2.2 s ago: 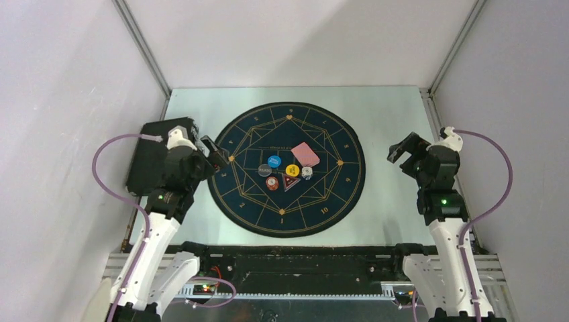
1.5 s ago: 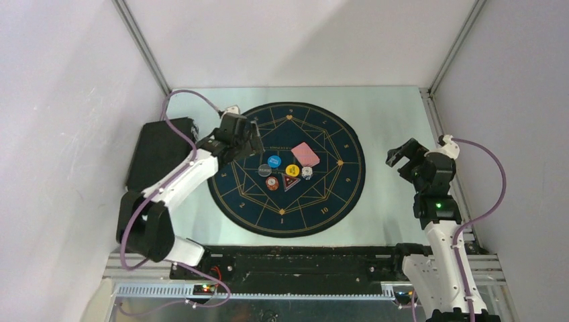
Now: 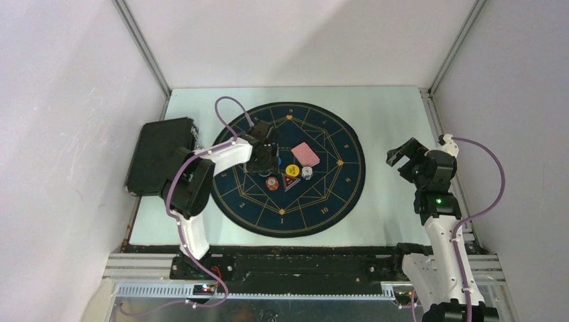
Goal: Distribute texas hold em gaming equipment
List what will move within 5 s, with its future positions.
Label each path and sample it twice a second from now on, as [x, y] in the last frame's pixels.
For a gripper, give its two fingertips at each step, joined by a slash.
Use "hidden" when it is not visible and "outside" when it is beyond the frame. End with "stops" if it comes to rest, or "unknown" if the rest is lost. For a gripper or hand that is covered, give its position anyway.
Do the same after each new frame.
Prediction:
clear dealer button: [264, 170] [264, 170] [260, 172] [252, 179] [244, 188] stops
blue small blind button: [274, 161] [274, 161] [274, 161] [274, 161] [274, 161] [274, 161] [274, 161] [273, 161] [271, 162] [253, 138] [242, 121]
robot's left gripper: [255, 173]/[274, 172] [256, 173]/[272, 172] [259, 171]/[270, 171] [242, 181]/[253, 179] [234, 191]/[254, 187] [251, 153]/[275, 147] [261, 158]/[283, 156] [263, 162]/[280, 161] [265, 163]/[278, 162] [260, 153]/[271, 152] [239, 116]/[249, 112]

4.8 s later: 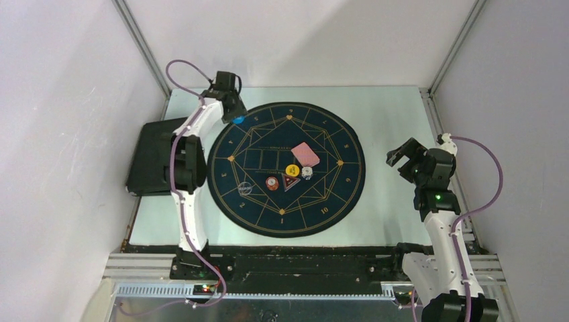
blue small blind button: [238, 118] [250, 128] [254, 133] stops
yellow big blind button: [293, 170] [293, 170] [293, 170] [293, 170] [293, 170] [293, 170] [293, 170] [292, 170] [292, 170] [303, 141] [317, 129]
robot's left gripper: [234, 120]/[244, 116] [248, 127]/[258, 123] [245, 136]/[264, 131] [226, 140]/[249, 132] [200, 182]/[222, 167] [201, 178]/[223, 164] [205, 178]/[226, 164] [205, 178]/[227, 165] stops
robot's right gripper: [390, 153]/[410, 167] [390, 152]/[410, 167] [388, 152]/[408, 166] [320, 157]/[346, 156] [275, 154]/[296, 150] [279, 162]/[296, 158] [285, 169]/[301, 166] [285, 170]/[300, 167] [286, 170]/[298, 168] [288, 139]/[300, 138] [318, 120]/[330, 121]

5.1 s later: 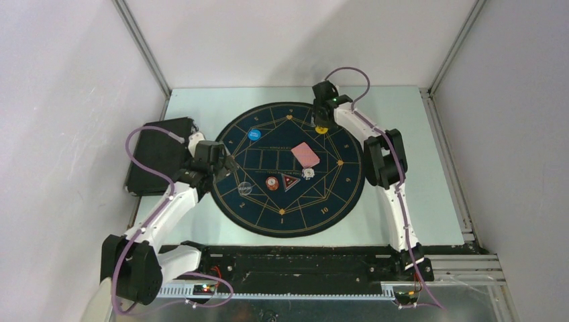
red poker chip: [272, 182] [272, 182] [272, 182] [272, 182] [272, 182] [272, 182] [272, 182] [272, 182] [272, 182] [269, 183] [248, 198]
robot's left gripper: [210, 177]/[232, 164] [213, 177]/[234, 164] [232, 176]/[256, 169] [258, 175]/[281, 173] [261, 180]/[282, 179] [265, 182]/[280, 181] [267, 182]/[280, 182] [269, 181]/[279, 181] [269, 181]/[279, 181] [268, 178]/[278, 177] [241, 200]/[251, 198]
robot's right gripper: [317, 126]/[329, 127] [315, 130]/[338, 132] [331, 142]/[357, 145] [369, 152]/[394, 163] stops

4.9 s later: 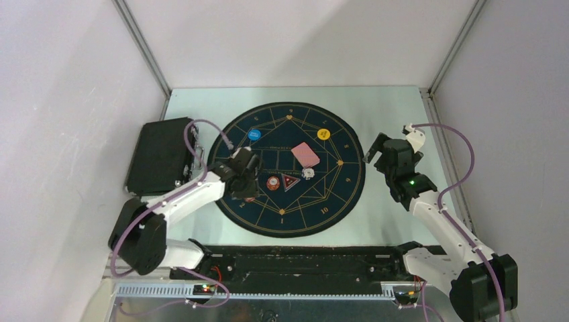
red poker chip: [272, 183] [272, 183] [272, 183] [272, 183] [272, 183] [272, 183] [272, 183] [272, 182] [271, 181] [270, 179] [256, 165]
robot's left gripper: [245, 196]/[255, 194] [240, 207]/[249, 204] [232, 206]/[256, 201] [255, 174]/[278, 170] [262, 176]/[284, 175] [263, 182]/[280, 182] [269, 183]/[278, 183] [269, 183]/[278, 183] [269, 182]/[278, 181] [265, 179]/[275, 179] [245, 146]/[254, 144]

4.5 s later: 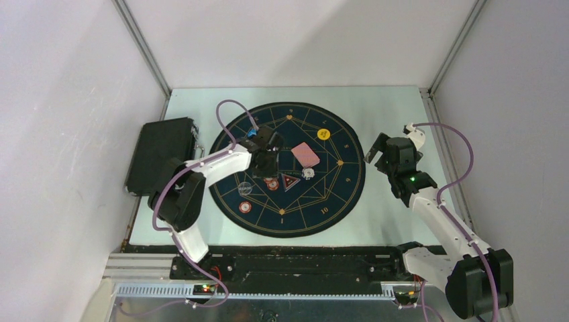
red poker chip: [269, 178] [255, 164] [241, 151] [230, 140] stops
robot's left gripper: [265, 178]/[275, 177] [242, 144]/[251, 141] [227, 131]/[236, 128] [226, 142]/[235, 139] [217, 146]/[238, 137] [208, 185]/[228, 169] [208, 195]/[229, 180] stops
robot's right gripper: [371, 152]/[394, 164] [372, 152]/[396, 165] [375, 153]/[398, 166] [374, 153]/[397, 166] [332, 157]/[358, 158] [266, 183]/[286, 172] [258, 185]/[275, 174] [266, 187]/[278, 180] [268, 186]/[277, 181] [271, 186]/[280, 181] [279, 166]/[288, 162]

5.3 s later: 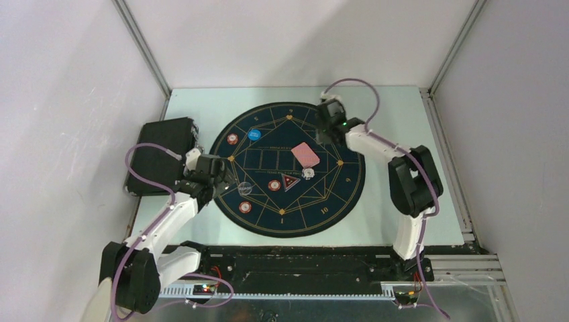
red poker chip: [274, 185] [274, 185] [274, 185] [274, 185] hidden [274, 185] [274, 185] [275, 185] [283, 178] [308, 153] [340, 141]
robot's right gripper: [320, 138]/[330, 137] [345, 136]/[354, 137] [343, 139]/[352, 140] [331, 139]/[354, 139] [262, 184]/[280, 170] [265, 188]/[280, 177] [269, 186]/[277, 180] [269, 185]/[277, 180] [272, 183]/[280, 178] [312, 145]/[322, 143] [346, 134]/[355, 135]

